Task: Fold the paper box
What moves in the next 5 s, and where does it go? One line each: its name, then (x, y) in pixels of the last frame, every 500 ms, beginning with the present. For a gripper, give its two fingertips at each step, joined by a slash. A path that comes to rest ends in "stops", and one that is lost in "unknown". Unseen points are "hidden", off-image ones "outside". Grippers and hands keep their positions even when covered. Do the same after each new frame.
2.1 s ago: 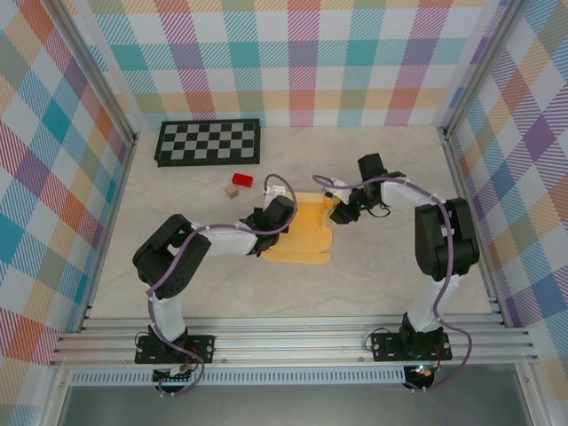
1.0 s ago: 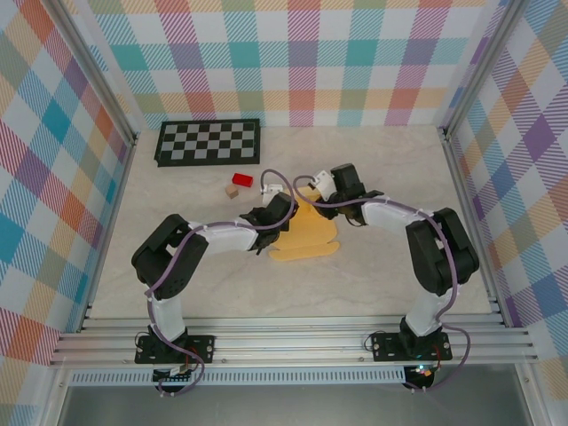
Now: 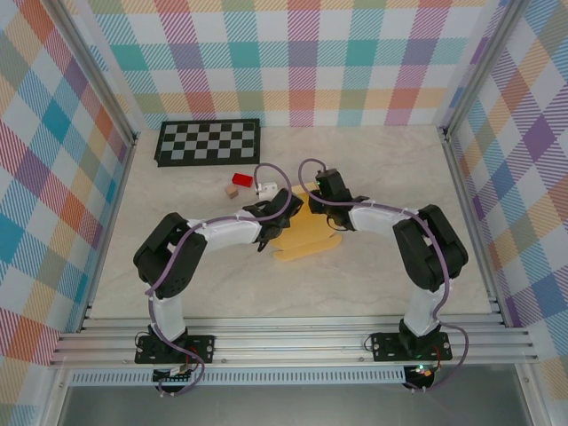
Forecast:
robot's right gripper: (313, 198)/(319, 198) (311, 203)/(317, 203) (322, 207)/(323, 207) (321, 206)/(331, 207) (320, 199)/(331, 197) (322, 195)/(322, 195) (323, 196)/(324, 196) (328, 198)/(339, 200) (339, 191)/(352, 191) (335, 200)/(346, 201) (335, 194)/(348, 192)

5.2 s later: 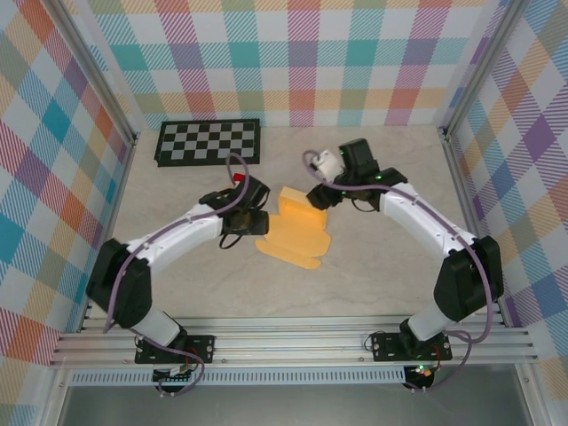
yellow paper box: (296, 227) (296, 227) (296, 227) (296, 227) (296, 227) (296, 227) (296, 227) (296, 227) (296, 227) (297, 225) (303, 213)
robot's left gripper: (244, 225)/(261, 225) (227, 235)/(244, 233) (231, 238)/(248, 236) (250, 197)/(265, 194) (272, 188)/(279, 187) (271, 188)/(278, 187) (273, 194)/(280, 193) (273, 195)/(280, 193) (268, 189)/(278, 187) (233, 204)/(244, 201) (223, 218)/(234, 215)
robot's right gripper: (311, 195)/(325, 182) (300, 209)/(308, 188) (296, 201)/(306, 182) (297, 195)/(313, 181) (320, 202)/(338, 198) (322, 209)/(340, 206) (324, 211)/(342, 209) (325, 212)/(343, 210) (315, 196)/(331, 183) (295, 207)/(303, 185) (309, 187)/(322, 173)

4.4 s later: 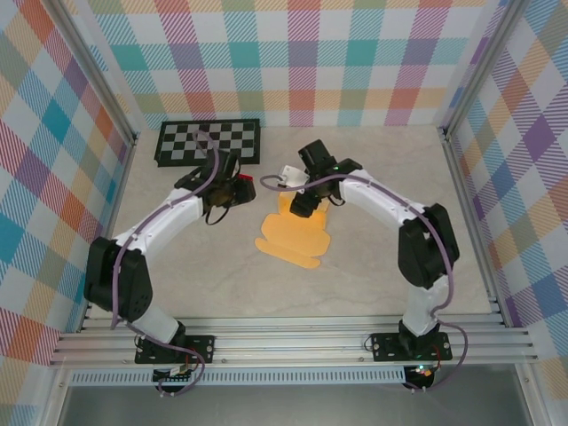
yellow paper box: (296, 227) (302, 215) (315, 206) (331, 198) (333, 191) (334, 190) (310, 204) (302, 213) (303, 217) stops
robot's left gripper: (238, 195)/(250, 192) (223, 218)/(234, 215) (230, 218)/(243, 214) (253, 214)/(267, 209) (287, 193)/(303, 185) (312, 180)/(312, 180) (295, 183)/(295, 183) (292, 192)/(292, 192) (292, 196)/(292, 196) stops
robot's right gripper: (296, 207)/(305, 185) (302, 191)/(313, 174) (334, 186)/(348, 185) (347, 187)/(357, 193) (347, 178)/(356, 186) (347, 181)/(358, 190) (355, 174)/(369, 174) (324, 197)/(331, 185) (325, 201)/(329, 189) (325, 201)/(328, 193) (323, 193)/(324, 193)

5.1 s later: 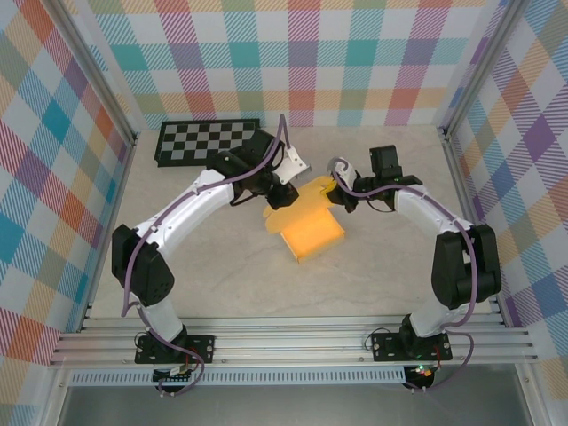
yellow paper box: (305, 218) (305, 214) (305, 213) (305, 215) (306, 210) (308, 194) (302, 193) (302, 202) (301, 213) stops
robot's left gripper: (292, 193)/(295, 197) (249, 203)/(261, 209) (258, 198)/(267, 204) (266, 195)/(273, 201) (275, 203)/(275, 204) (285, 184)/(285, 184) (277, 182)/(277, 182) (276, 199)/(276, 199) (275, 211)/(275, 211) (272, 209)/(272, 209) (275, 203)/(276, 203)
robot's right gripper: (324, 193)/(324, 192) (329, 195)/(329, 194) (329, 197)/(329, 197) (329, 197)/(329, 197) (329, 196)/(329, 196) (335, 175)/(336, 175) (323, 179)/(323, 179) (321, 191)/(322, 191) (322, 202)/(322, 202) (320, 199)/(320, 199) (324, 194)/(325, 194)

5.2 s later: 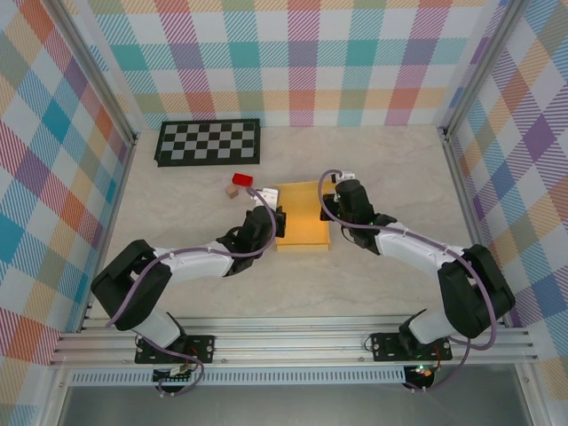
yellow paper box: (303, 216) (301, 222) (301, 212) (301, 198) (301, 201) (303, 206) (306, 208) (312, 213) (321, 219) (324, 217) (327, 215)
robot's left gripper: (277, 205)/(277, 206) (278, 213)/(278, 213) (278, 220)/(278, 220) (279, 185)/(279, 185) (278, 194)/(278, 194) (280, 204)/(280, 204) (280, 197)/(280, 198) (287, 212)/(287, 212) (296, 220)/(297, 220) (301, 219)/(301, 220) (304, 215)/(305, 215)
robot's right gripper: (326, 198)/(326, 198) (325, 206)/(325, 206) (324, 211)/(325, 211) (323, 180)/(324, 180) (322, 183)/(322, 183) (325, 192)/(325, 192) (323, 187)/(324, 187) (329, 197)/(331, 197) (328, 218)/(343, 219) (352, 192)/(381, 191) (331, 197)/(352, 194)

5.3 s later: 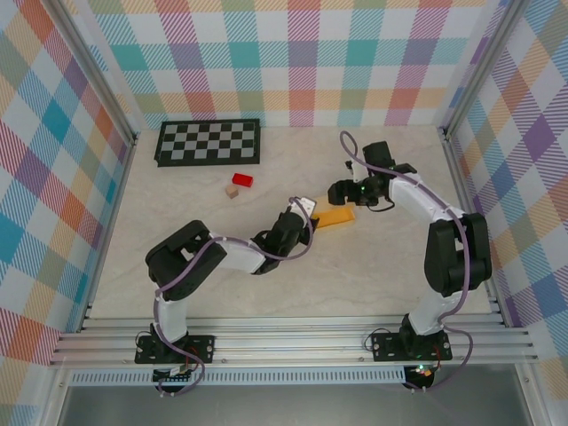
yellow paper box: (328, 214) (328, 219) (327, 221) (325, 219) (325, 215) (326, 213) (326, 211) (324, 207) (319, 205) (319, 208) (323, 210)
robot's left gripper: (302, 210)/(314, 216) (299, 211)/(317, 215) (268, 209)/(293, 199) (303, 215)/(326, 202) (301, 211)/(323, 201) (306, 208)/(326, 199) (310, 207)/(330, 197) (307, 202)/(326, 193) (294, 197)/(317, 190) (279, 185)/(304, 179) (294, 200)/(318, 191)
robot's right gripper: (330, 199)/(351, 199) (330, 198)/(351, 201) (330, 198)/(350, 201) (328, 196)/(348, 200) (328, 196)/(347, 201) (328, 195)/(347, 199) (329, 193)/(348, 197) (328, 190)/(347, 192) (329, 190)/(347, 193) (336, 180)/(355, 187) (332, 185)/(348, 195)

